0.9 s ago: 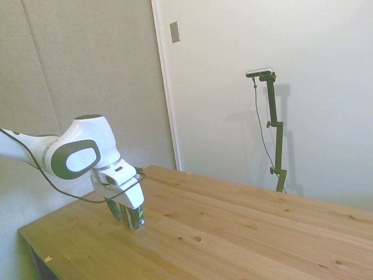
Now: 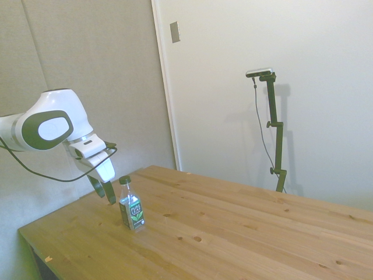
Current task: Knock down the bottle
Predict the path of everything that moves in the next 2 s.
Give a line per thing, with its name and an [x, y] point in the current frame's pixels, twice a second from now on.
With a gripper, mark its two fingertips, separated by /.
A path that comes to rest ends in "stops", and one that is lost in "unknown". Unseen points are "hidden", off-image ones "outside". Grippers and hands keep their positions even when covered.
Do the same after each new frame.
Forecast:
Pure Leaf tea bottle: [131, 207] [131, 207] [131, 207] [137, 203] [143, 202]
gripper: [114, 201]/[102, 194] [114, 191]/[108, 188] [119, 189]/[117, 188] [136, 180]/[136, 180] [145, 178]/[145, 178]

